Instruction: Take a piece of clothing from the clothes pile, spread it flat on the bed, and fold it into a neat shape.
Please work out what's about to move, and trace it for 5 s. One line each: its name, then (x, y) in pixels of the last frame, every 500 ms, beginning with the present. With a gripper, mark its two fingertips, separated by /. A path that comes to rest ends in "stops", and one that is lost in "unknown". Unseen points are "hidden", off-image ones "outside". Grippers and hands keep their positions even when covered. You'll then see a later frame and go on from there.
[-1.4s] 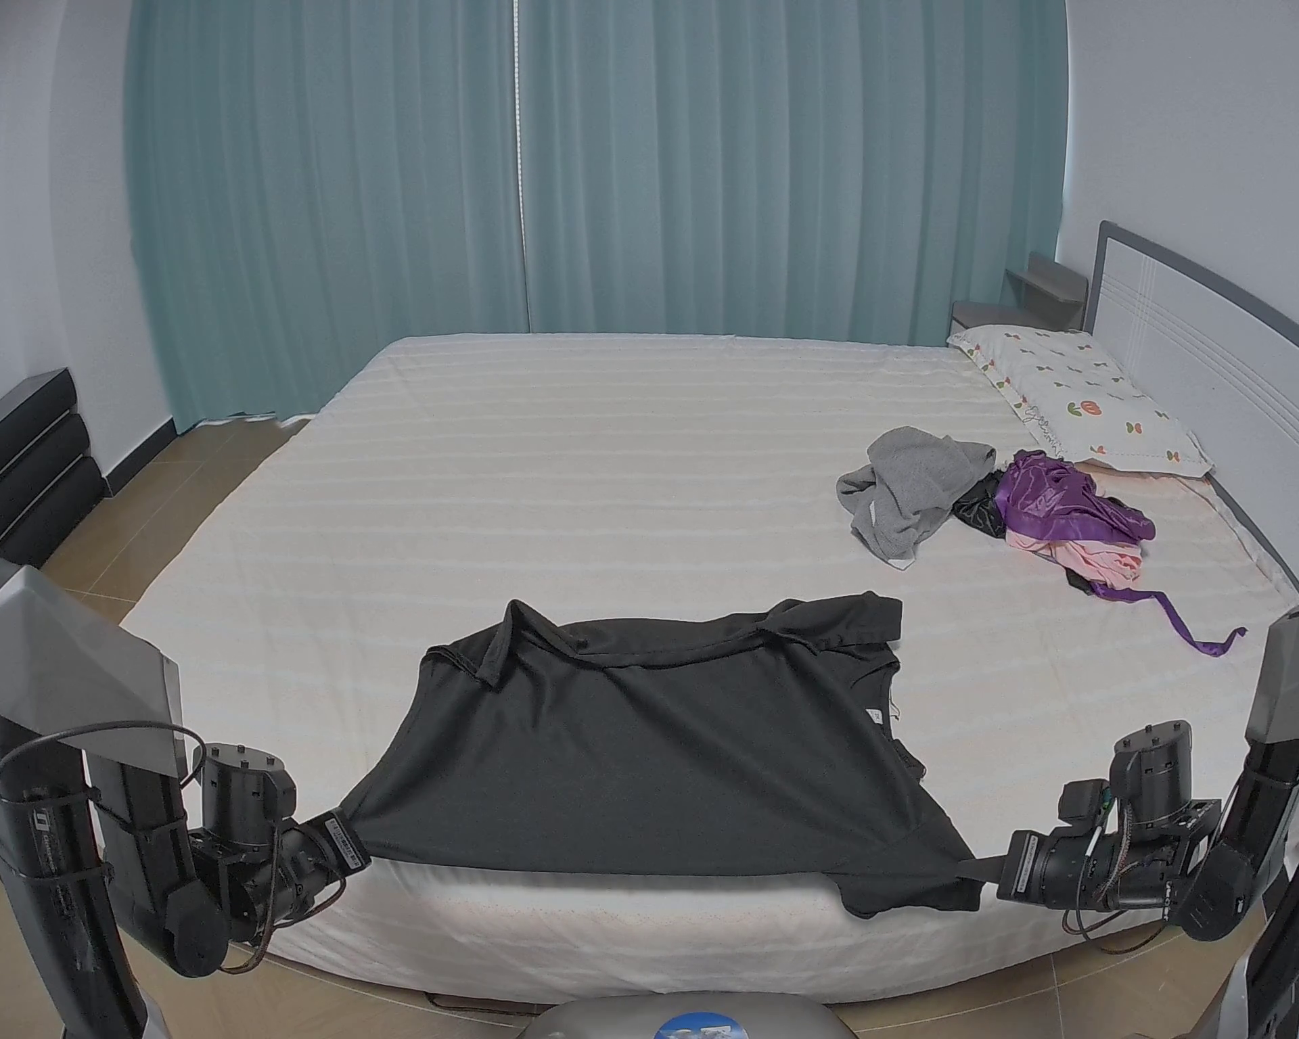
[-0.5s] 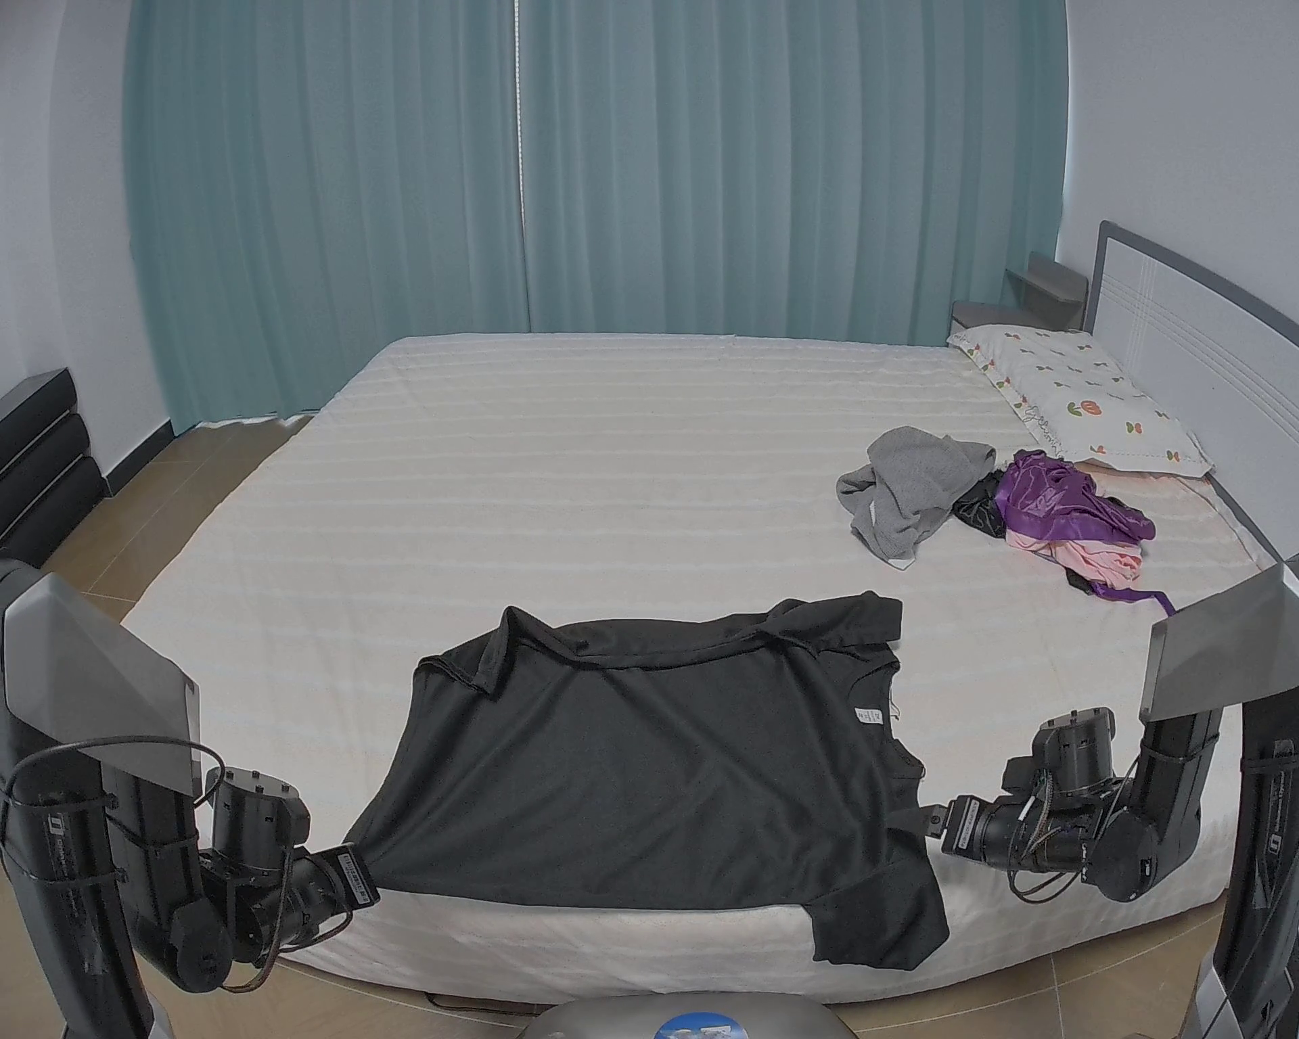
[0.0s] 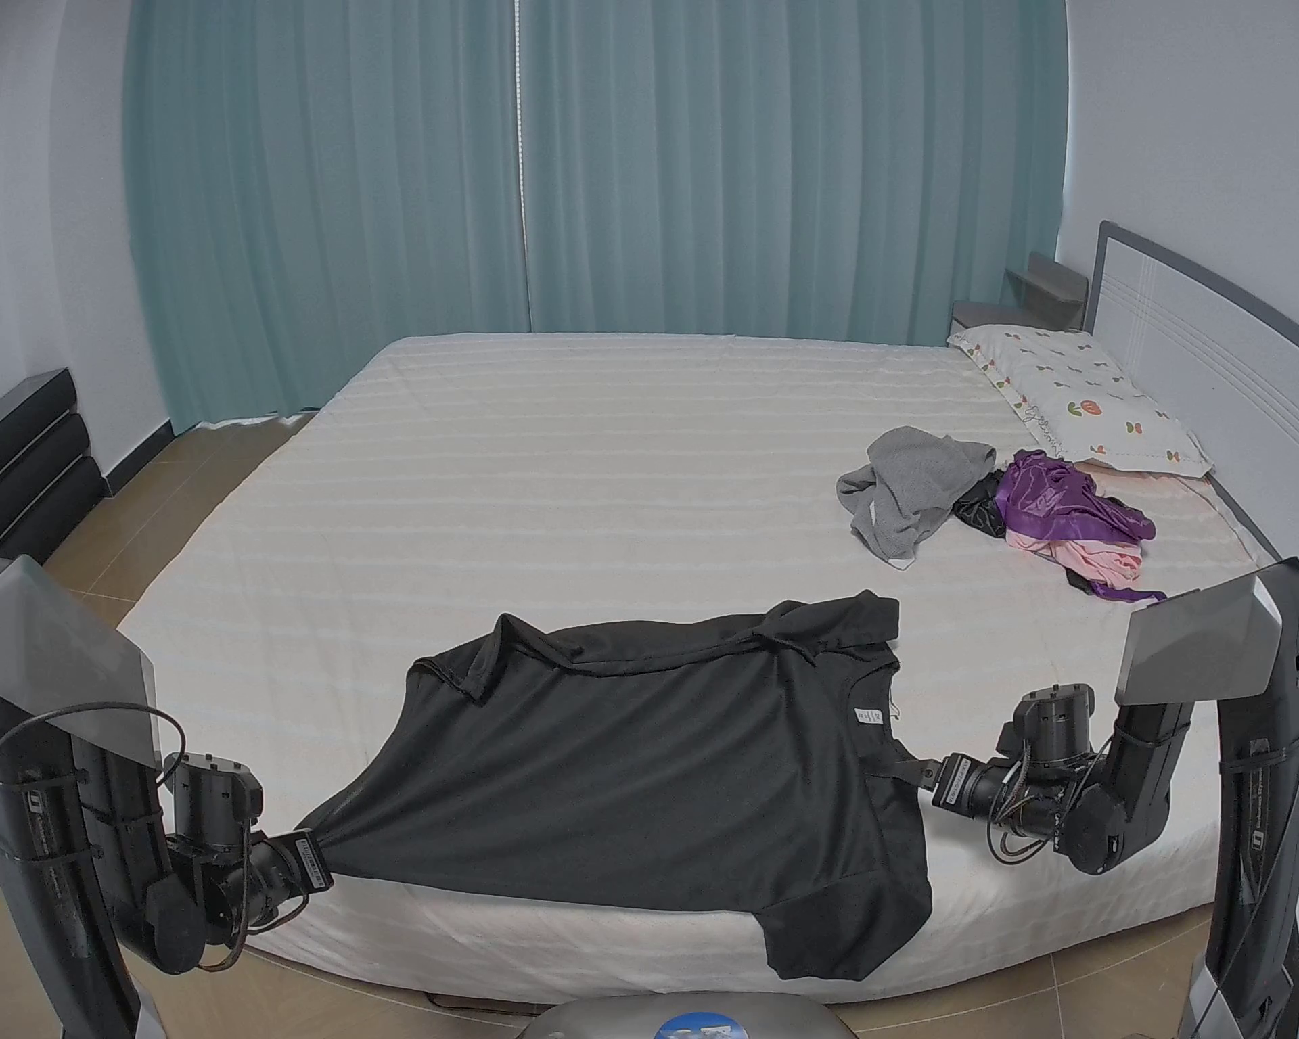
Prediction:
black T-shirt: (658, 773) (662, 776) (665, 779) (668, 781) (668, 781) (668, 781) (698, 788) (729, 795) (696, 824) (696, 832) (712, 832)
robot's left gripper: (298, 851)/(303, 850) (273, 859)/(278, 858) (299, 887)/(304, 886) (312, 898)/(318, 898) (292, 878)/(374, 859) (301, 825)/(370, 782) (312, 823)/(377, 776) (321, 826)/(387, 781) (339, 826)/(406, 780) (344, 815)/(405, 762) (346, 818)/(406, 763)
robot's right gripper: (898, 770)/(960, 796) (891, 797)/(936, 812) (948, 808)/(952, 809) (960, 787)/(967, 790) (918, 759)/(974, 801) (912, 761)/(961, 810) stops

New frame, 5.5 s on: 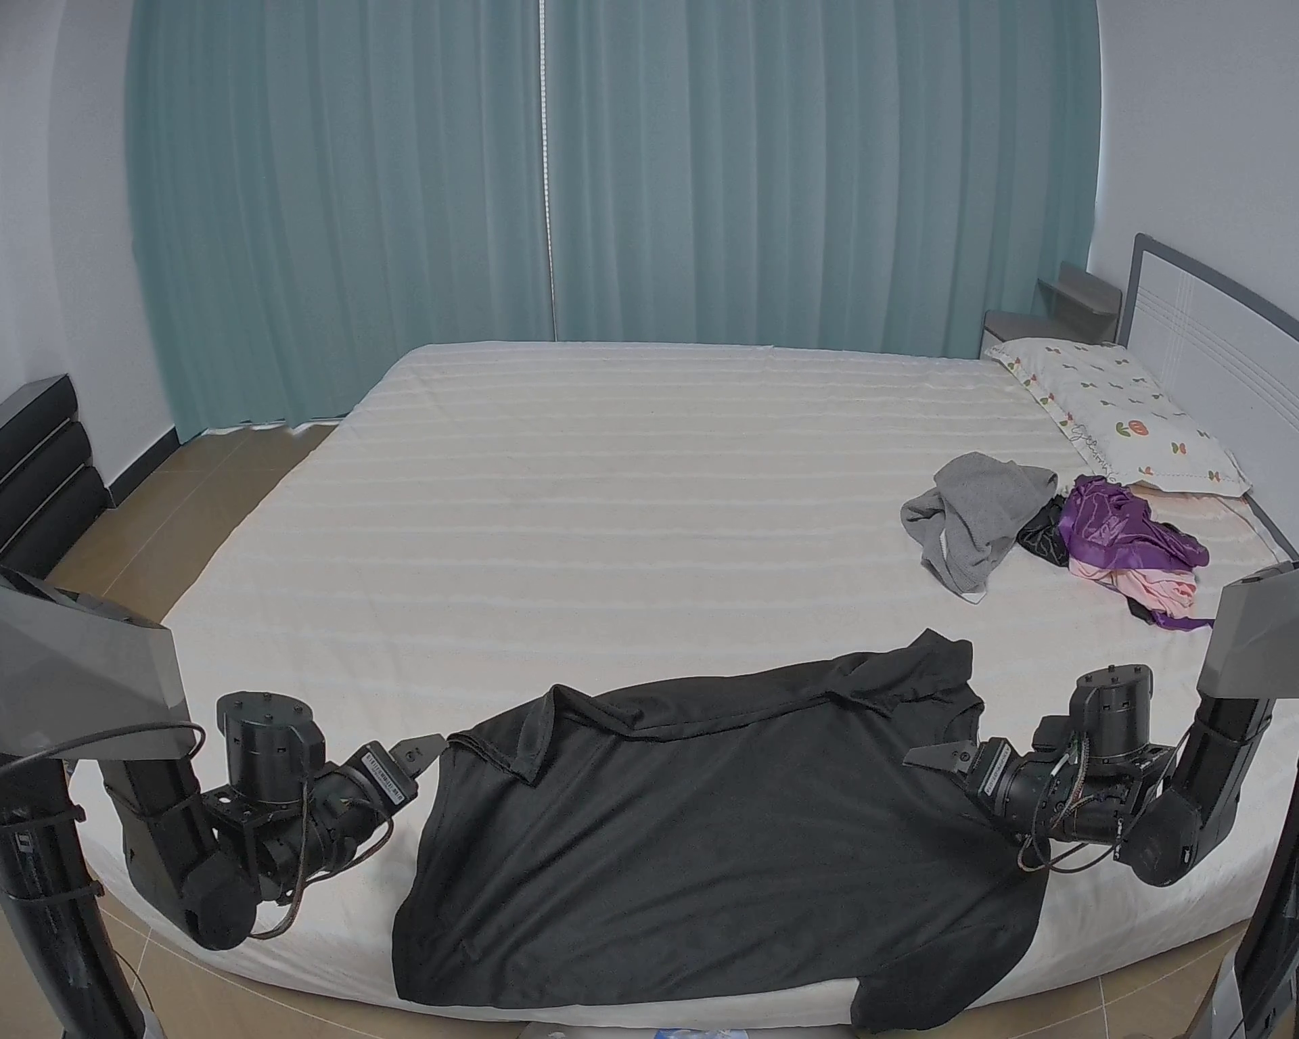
black T-shirt: (745, 838) (745, 838) (745, 838) (743, 836) (729, 824) (723, 818) (722, 818) (721, 810) (720, 802) (719, 793) (723, 785)
robot's left gripper: (377, 797)/(440, 744) (452, 739)/(530, 708) (487, 744)/(566, 723) (513, 727)/(517, 726) (469, 635)/(473, 633) (457, 601)/(461, 600) (452, 611)/(457, 610) (452, 618)/(456, 617) (448, 614)/(453, 612) (433, 582)/(437, 581) (437, 563)/(440, 562)
robot's right gripper: (911, 759)/(959, 808) (910, 761)/(958, 809) (905, 770)/(955, 818) (905, 761)/(954, 809) (887, 704)/(941, 752) (890, 645)/(949, 684) (899, 627)/(955, 664) (889, 617)/(944, 650) (920, 631)/(923, 632) (957, 578)/(960, 580) (954, 564)/(957, 566)

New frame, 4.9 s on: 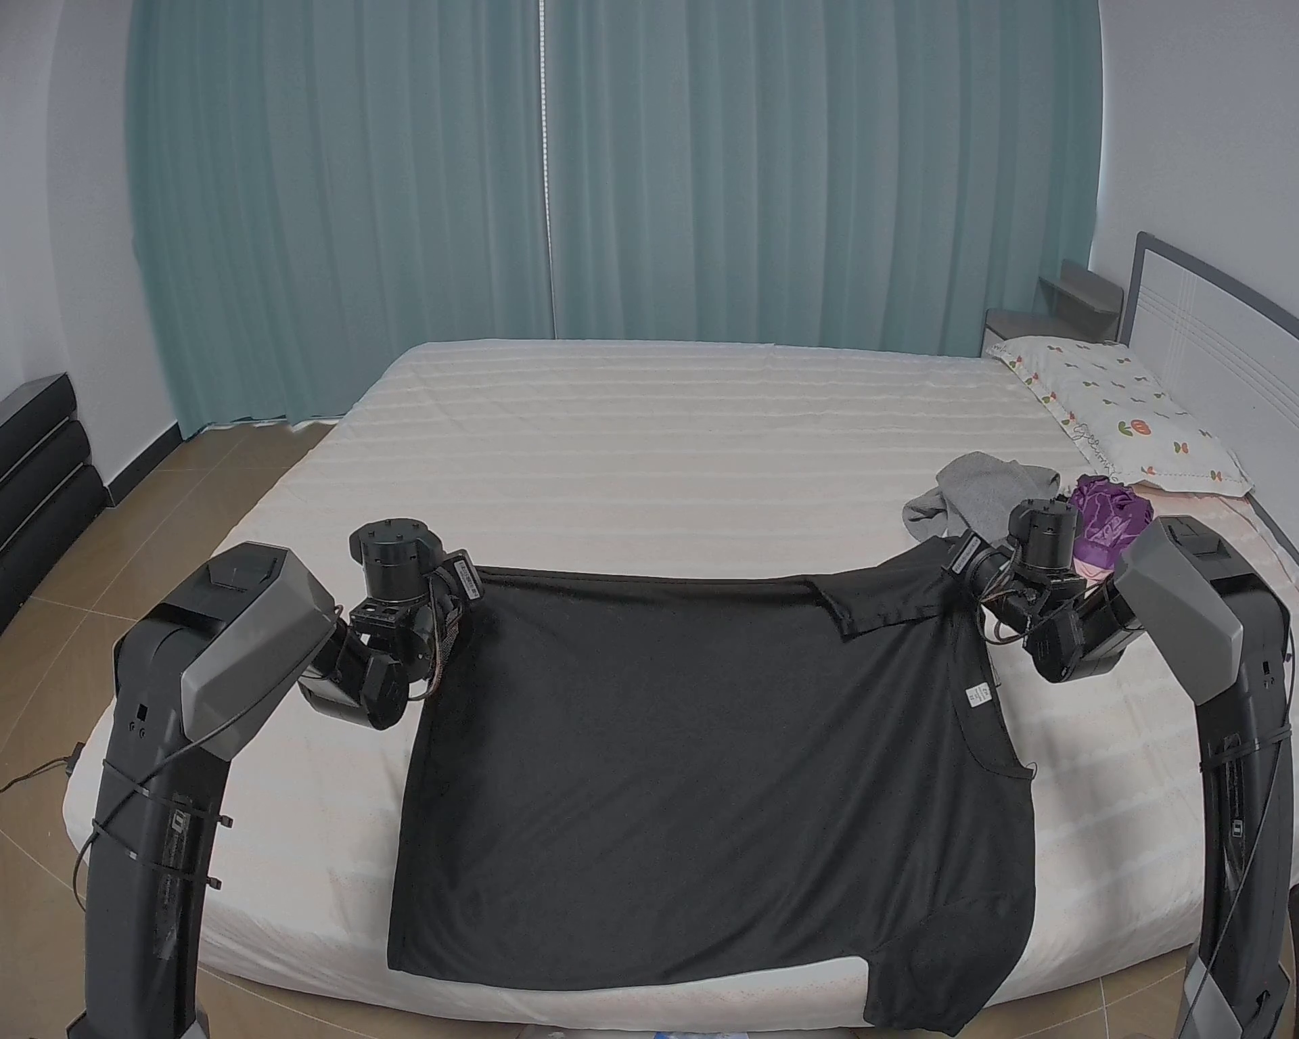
black T-shirt: (723, 781) (723, 800) (723, 806) (723, 806) (716, 802) (701, 792) (685, 783) (661, 777) (652, 779) (656, 754) (656, 749)
robot's left gripper: (434, 561)/(438, 560) (447, 592)/(451, 591) (412, 620)/(480, 592) (383, 680)/(452, 642) (377, 794)/(439, 733) (399, 859)/(461, 801) (399, 863)/(460, 805) (387, 866)/(449, 808) (369, 856)/(425, 797) (355, 853)/(410, 795) (347, 855)/(404, 799)
robot's right gripper: (957, 555)/(960, 557) (943, 608)/(946, 611) (924, 590)/(974, 632) (950, 633)/(996, 683) (975, 731)/(1019, 782) (972, 751)/(1012, 804) (964, 754)/(1005, 803) (955, 772)/(999, 819) (913, 795)/(967, 835) (911, 799)/(966, 835) (928, 810)/(942, 818)

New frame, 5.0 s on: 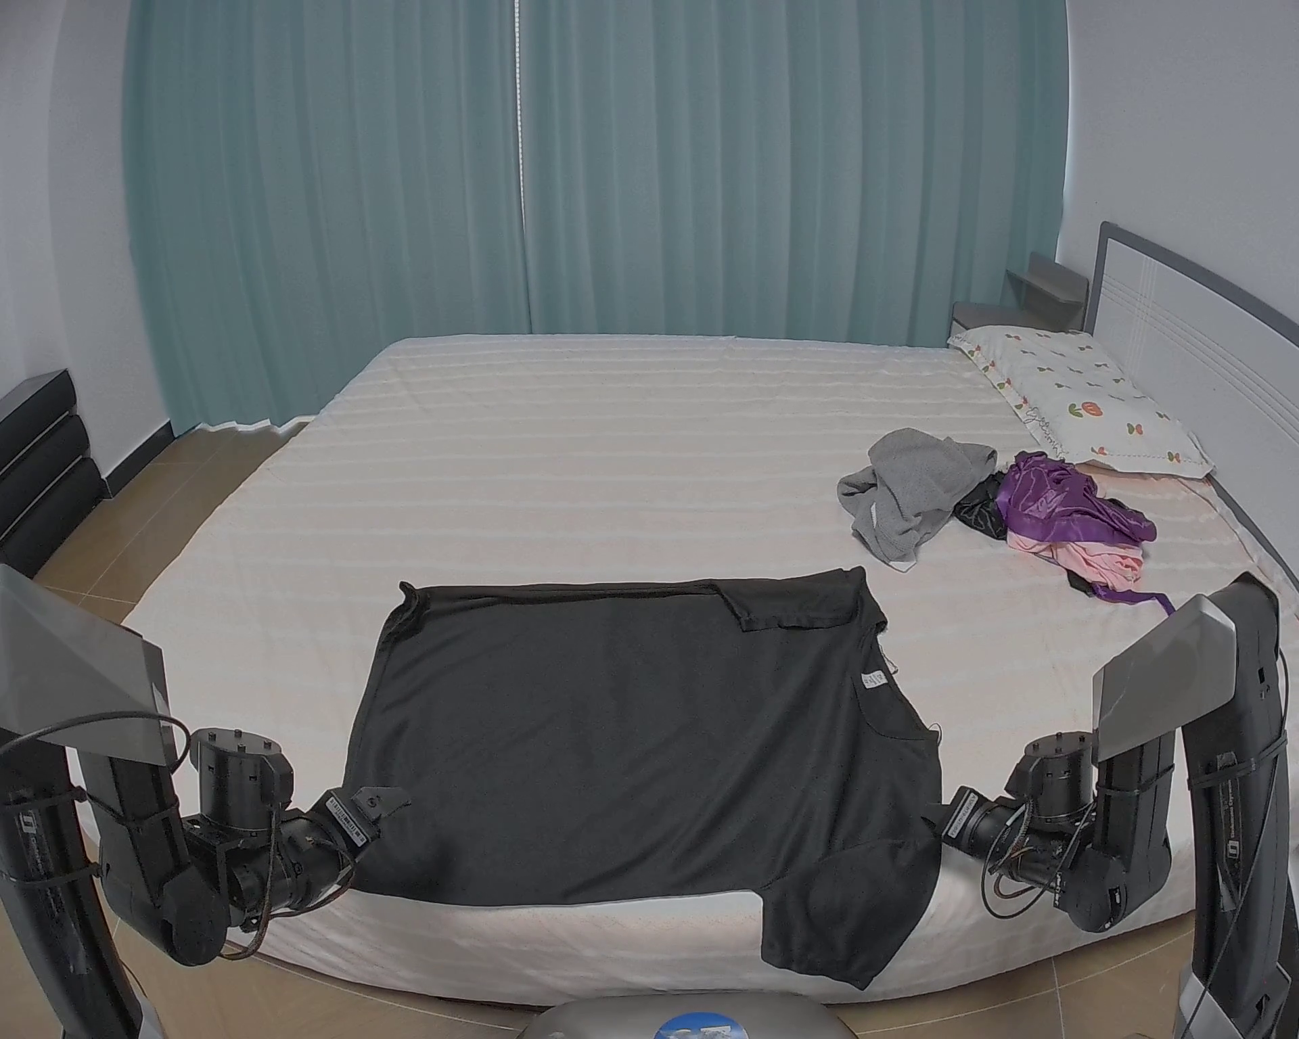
robot's left gripper: (347, 855)/(404, 799) (343, 857)/(402, 805) (333, 868)/(396, 822) (320, 872)/(381, 833) (314, 877)/(381, 856) (318, 881)/(385, 864) (319, 881)/(387, 864) (321, 879)/(389, 865) (326, 871)/(396, 858) (346, 872)/(368, 868) (350, 876)/(353, 875)
robot's right gripper: (928, 810)/(942, 818) (950, 838)/(953, 840) (957, 845)/(961, 847) (935, 832)/(978, 858) (929, 824)/(985, 860) stops

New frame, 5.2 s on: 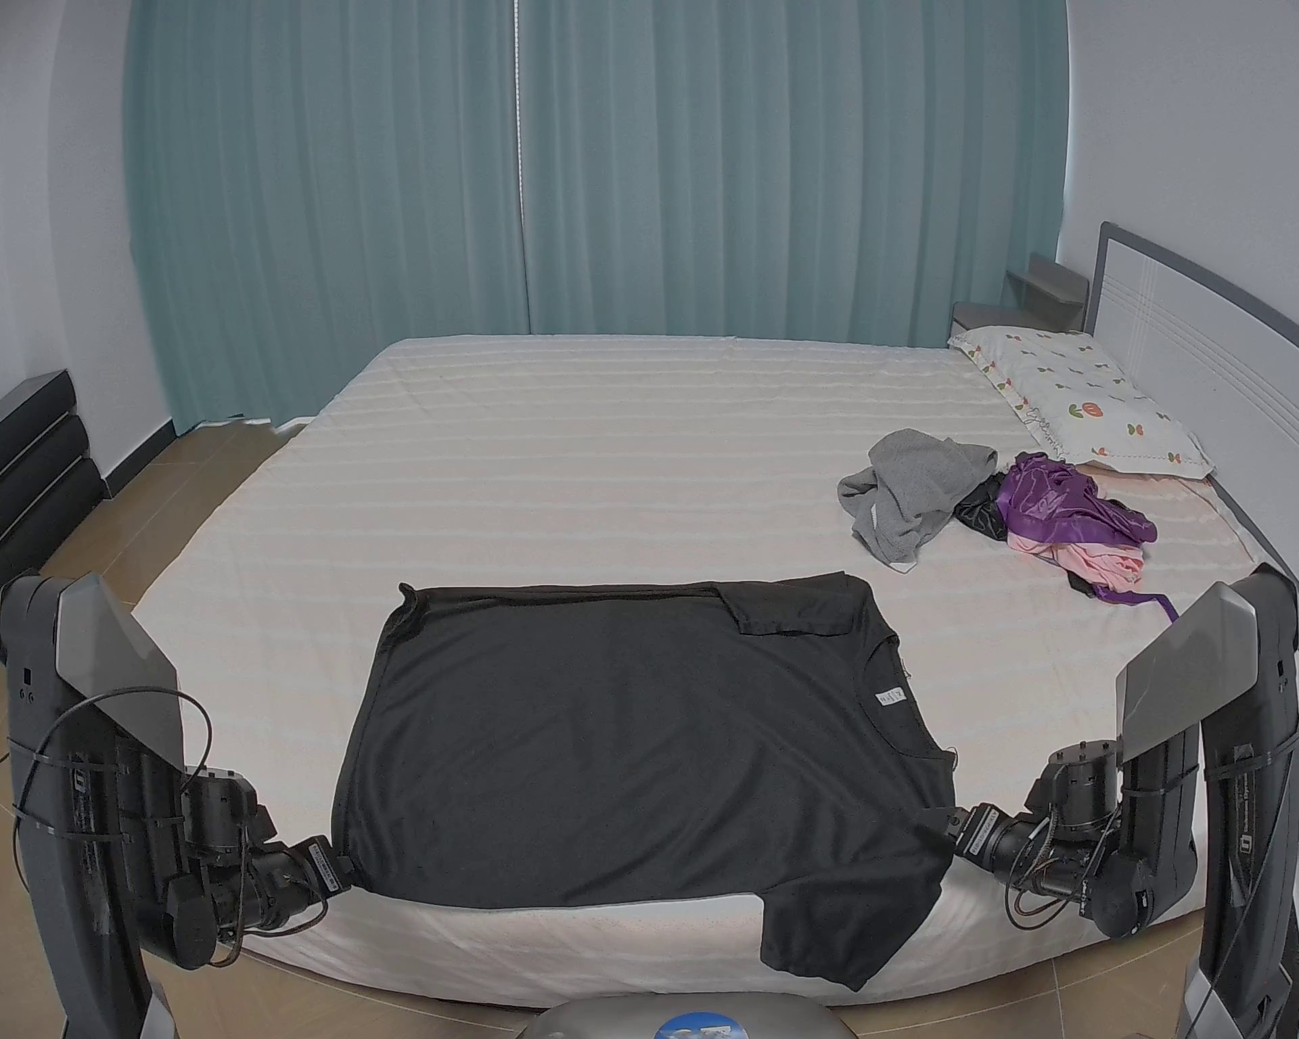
black T-shirt: (658, 749) (658, 749) (655, 744) (654, 743) (654, 743) (654, 743) (655, 744) (655, 745) (657, 750) (660, 767) (660, 791)
robot's left gripper: (345, 867)/(349, 866) (335, 858)/(339, 856) (338, 854)/(341, 852) (338, 853)/(341, 851) (338, 854)/(342, 851) (338, 854)/(342, 851) (338, 853)/(342, 851) (327, 849)/(330, 847) (317, 859)/(320, 858) (302, 888)/(306, 888) (292, 915)/(297, 916)
robot's right gripper: (923, 817)/(979, 853) (935, 815)/(938, 817) (927, 754)/(930, 755) (905, 744)/(959, 776) (905, 857)/(964, 860) (875, 859)/(937, 860) (922, 869)/(925, 869) (945, 876)/(948, 876) (959, 893)/(962, 893) (974, 926)/(978, 926) (987, 939)/(990, 939)

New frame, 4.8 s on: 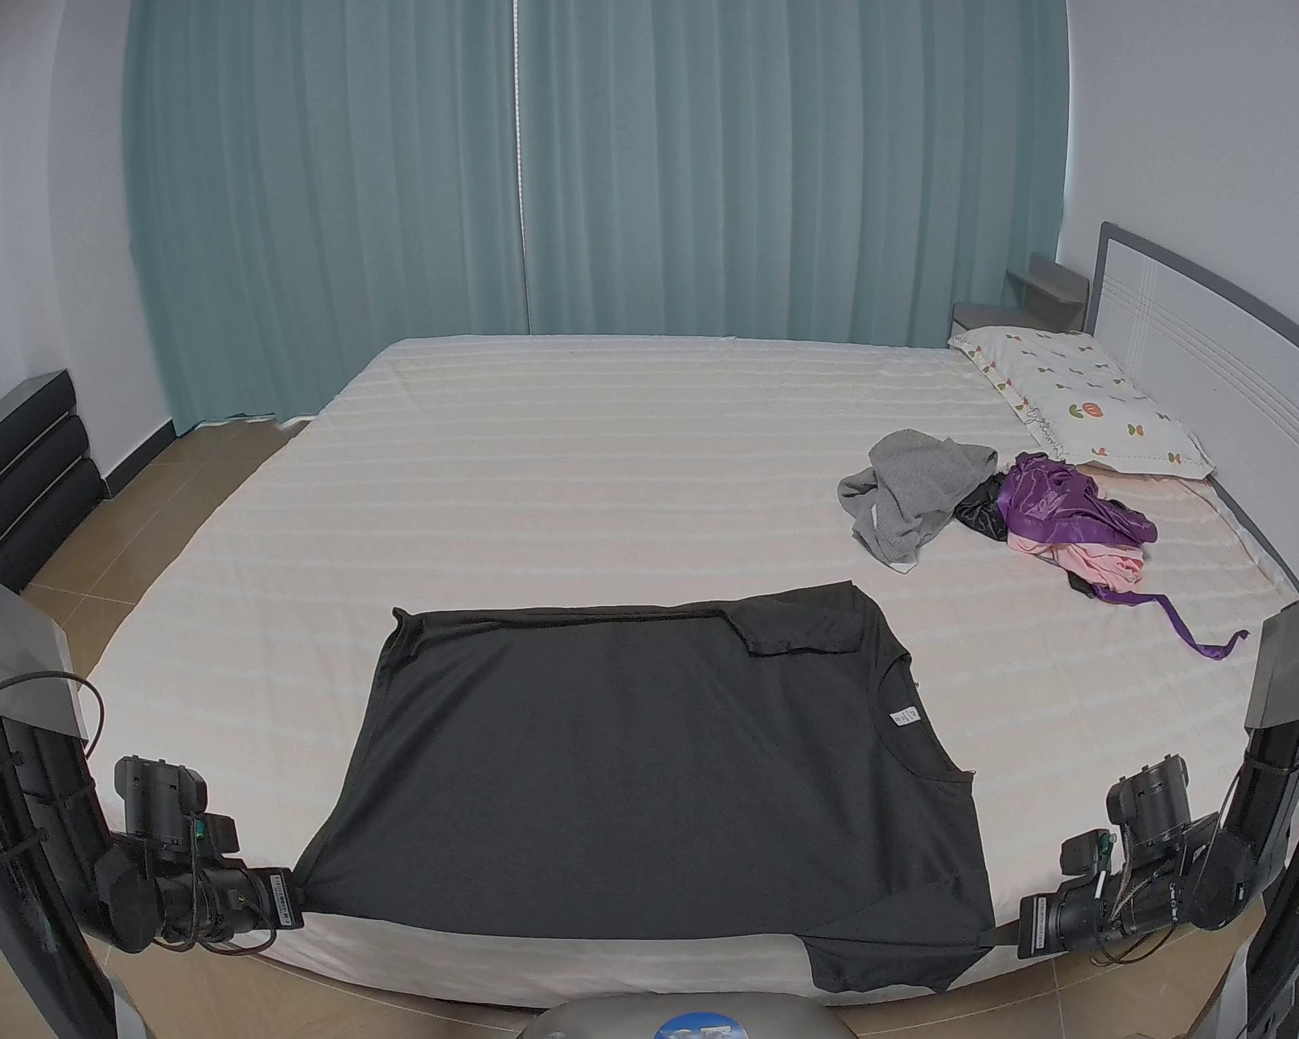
black T-shirt: (662, 781) (658, 805) (658, 802) (654, 767) (654, 761) stops
robot's left gripper: (295, 896)/(300, 896) (286, 934)/(291, 934) (276, 927)/(281, 928) (280, 807)/(284, 806) (284, 804)/(288, 803) (283, 831)/(287, 830) (296, 799)/(300, 797) (315, 770)/(319, 767) (312, 763)/(316, 761) (329, 773)/(333, 771) (317, 801)/(379, 766)
robot's right gripper: (983, 940)/(987, 939) (996, 952)/(999, 951) (1004, 936)/(1007, 935) (1000, 823)/(1003, 823) (993, 795)/(997, 795) (997, 807)/(1000, 807) (978, 762)/(982, 763) (957, 758)/(960, 759) (949, 760)/(952, 761) (939, 766)/(943, 767) (902, 758)/(958, 783)

